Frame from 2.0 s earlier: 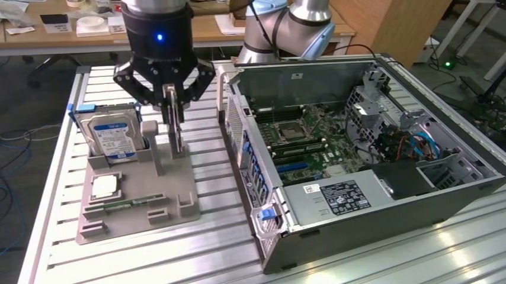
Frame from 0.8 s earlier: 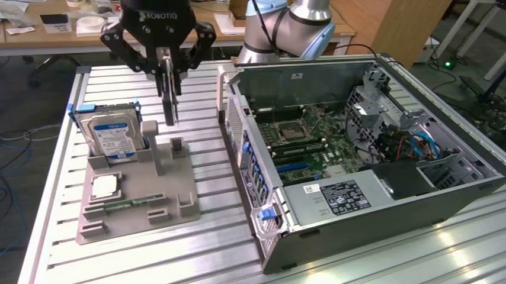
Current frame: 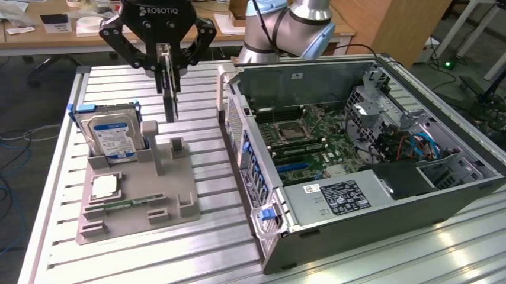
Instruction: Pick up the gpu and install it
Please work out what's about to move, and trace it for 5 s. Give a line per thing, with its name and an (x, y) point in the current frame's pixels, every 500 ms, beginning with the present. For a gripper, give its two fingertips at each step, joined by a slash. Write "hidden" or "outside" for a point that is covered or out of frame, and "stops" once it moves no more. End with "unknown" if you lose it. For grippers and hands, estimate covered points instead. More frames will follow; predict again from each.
graphics card: (168, 84) (179, 84) (190, 83) (201, 83) (212, 82) (226, 81) (240, 80) (255, 79) (270, 78) (283, 77) (295, 76)
gripper: (175, 89)/(162, 90) (177, 89)/(164, 89) (188, 88)/(175, 89) (202, 87)/(190, 87) (214, 86)/(202, 86) (227, 85)/(215, 85) (241, 84)/(230, 84) (255, 83)/(244, 83) (268, 82)/(257, 83) (281, 81)/(271, 82) (294, 80)/(283, 81)

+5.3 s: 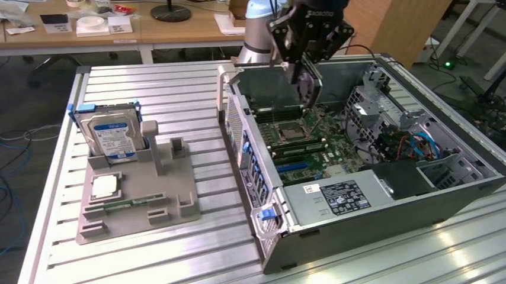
graphics card: (303, 76) (315, 75) (326, 74) (336, 73) (346, 72) (354, 71) stops
gripper: (301, 80)/(291, 81) (312, 80)/(303, 80) (324, 79)/(314, 80) (335, 79)/(326, 79) (346, 78)/(337, 79) (355, 78)/(346, 79) stops

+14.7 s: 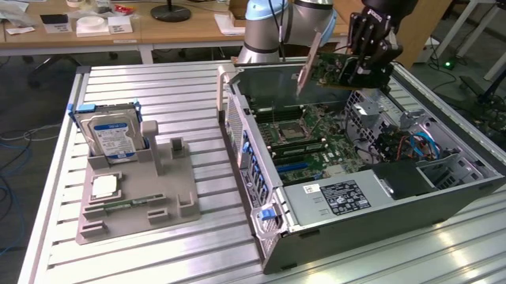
graphics card: (349, 71) (349, 72) (349, 73) (349, 73) (348, 75) (346, 78) (344, 82) (342, 85) (340, 88) (336, 92) (332, 95)
gripper: (350, 77)/(353, 83) (349, 77)/(354, 83) (351, 78)/(356, 84) (351, 79)/(356, 85) (349, 79)/(354, 85) (347, 83)/(352, 89) (346, 87)/(351, 94) (344, 91)/(349, 97) (343, 94)/(347, 100) (339, 97)/(343, 103) (335, 100)/(338, 106)

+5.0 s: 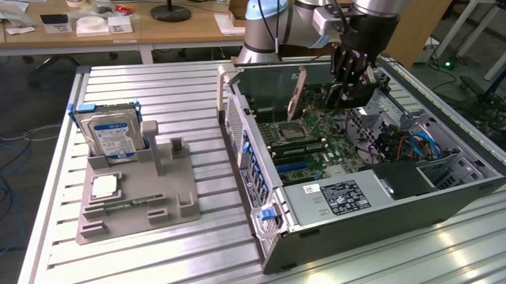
graphics card: (332, 95) (329, 98) (325, 102) (321, 106) (318, 110) (314, 115) (311, 119) (308, 123) (306, 126) stops
gripper: (335, 100)/(338, 106) (332, 103)/(336, 109) (326, 107)/(330, 113) (323, 111)/(327, 117) (320, 114)/(323, 121) (318, 118)/(322, 125) (315, 122)/(318, 129) (310, 126)/(314, 133) (309, 130)/(312, 137) stops

